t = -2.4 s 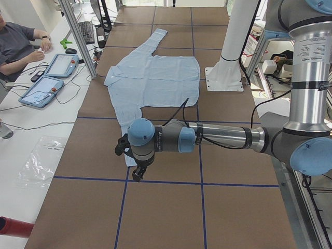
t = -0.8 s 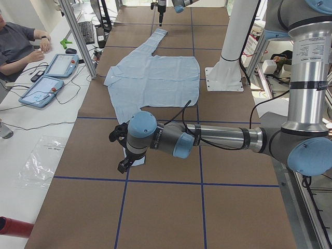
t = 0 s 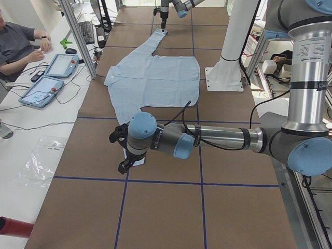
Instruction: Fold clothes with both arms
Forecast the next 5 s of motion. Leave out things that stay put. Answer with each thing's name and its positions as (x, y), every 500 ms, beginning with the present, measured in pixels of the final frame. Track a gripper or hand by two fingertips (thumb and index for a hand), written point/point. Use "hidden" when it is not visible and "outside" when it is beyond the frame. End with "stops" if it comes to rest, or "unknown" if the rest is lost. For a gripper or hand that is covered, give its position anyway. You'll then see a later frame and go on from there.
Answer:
robot's right gripper: (163, 31)/(164, 28) (163, 32)/(164, 29) (164, 31)/(164, 30) (163, 31)/(163, 30) (154, 31)/(154, 31) (144, 36)/(144, 36) (141, 47)/(141, 47) (141, 63)/(141, 63) (145, 75)/(145, 75) (150, 83)/(149, 80) (150, 84)/(148, 76)

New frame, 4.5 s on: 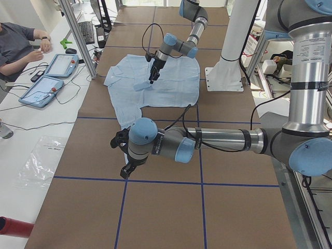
robot's left gripper: (128, 174)/(141, 160) (127, 174)/(141, 159) (126, 171)/(138, 155) (131, 168)/(140, 152) (137, 166)/(142, 150) (141, 161)/(145, 147) (141, 160)/(144, 145) (141, 160)/(144, 145) (140, 162)/(143, 148) stops
robot's right gripper: (150, 83)/(149, 80) (150, 84)/(148, 76) (142, 68)/(142, 61) (140, 41)/(139, 36) (145, 22)/(143, 17) (151, 14)/(149, 9) stops

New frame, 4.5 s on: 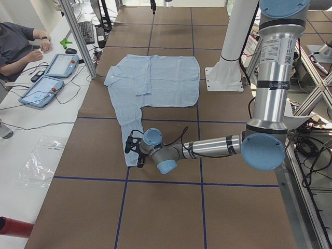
light blue shirt: (148, 90) (148, 90) (148, 90) (148, 90) (149, 88) (149, 86) (151, 83) (151, 82) stops
robot's left gripper: (138, 164)/(141, 149) (141, 163)/(143, 150) (141, 162)/(143, 152) (142, 155)/(142, 154) (140, 134)/(140, 133) (137, 106)/(137, 105) (144, 84)/(144, 83) (152, 71)/(152, 71) (153, 67)/(153, 66) (154, 67)/(154, 66) (164, 69)/(162, 60)

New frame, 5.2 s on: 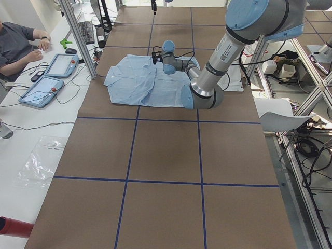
robot's left gripper: (164, 70)/(163, 59) (163, 77)/(163, 66) (168, 82)/(169, 72) (174, 91)/(175, 80) (185, 99)/(184, 89) (191, 105)/(189, 96) (191, 108)/(190, 100) (191, 104)/(191, 103) (191, 103)/(191, 103) (191, 99)/(191, 99) (191, 95)/(191, 95)
robot's right gripper: (154, 14)/(152, 10) (156, 18)/(155, 13) (165, 28)/(166, 24) (179, 41)/(180, 36) (186, 47)/(187, 42) (187, 47)/(188, 42) (187, 47)/(188, 42) (187, 47)/(188, 42) (188, 49)/(189, 44) (191, 52)/(192, 47) (193, 55)/(194, 52)

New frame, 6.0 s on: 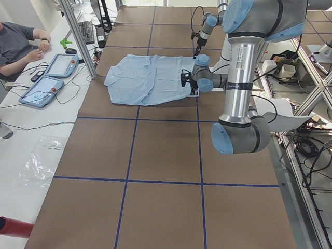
light blue shirt: (151, 79) (151, 79) (153, 79) (161, 78) (169, 77) (165, 77) (158, 78) (156, 79) stops
robot's left gripper: (191, 95)/(191, 95) (191, 95)/(191, 95) (193, 92)/(193, 92) (208, 83)/(208, 83) (215, 76)/(215, 76) (188, 74)/(188, 74) (164, 71)/(164, 71) (149, 81)/(149, 81) (142, 91)/(142, 91) (140, 93)/(140, 93) (139, 97)/(139, 97)
robot's right gripper: (193, 58)/(194, 56) (193, 59)/(193, 57) (193, 55)/(193, 55) (202, 45)/(202, 45) (206, 33)/(206, 33) (187, 32)/(187, 32) (169, 30)/(169, 30) (156, 42)/(156, 42) (150, 46)/(150, 46) (148, 44)/(148, 44) (151, 49)/(151, 49)

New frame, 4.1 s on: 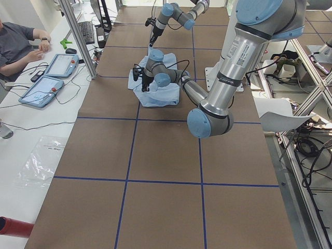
light blue shirt: (156, 80) (156, 80) (155, 80) (155, 81) (155, 81) (155, 81) (155, 81) (155, 82) (154, 85) (152, 88) (150, 92)
hand on the left: (42, 51)/(44, 54) (42, 51)/(44, 54) (42, 50)/(44, 54) (41, 50)/(43, 53) (40, 49)/(43, 52) (39, 49)/(43, 52) (38, 49)/(43, 53) (37, 48)/(43, 53) (36, 47)/(42, 51) (34, 46)/(41, 50) (32, 46)/(41, 52)
hand on the right: (39, 49)/(43, 52) (39, 49)/(43, 52) (39, 49)/(43, 52) (38, 49)/(42, 52) (36, 49)/(40, 52) (34, 49)/(38, 51) (31, 48)/(36, 50) (30, 48)/(35, 50) (34, 48)/(38, 51) stops
robot's left gripper: (142, 92)/(142, 92) (140, 94)/(140, 94) (139, 98)/(139, 97) (147, 97)/(149, 88) (161, 99)/(162, 88) (172, 101)/(172, 91) (175, 103)/(174, 94) (175, 100)/(175, 98) (174, 103)/(174, 103) (161, 112)/(161, 112) (135, 114)/(135, 114)

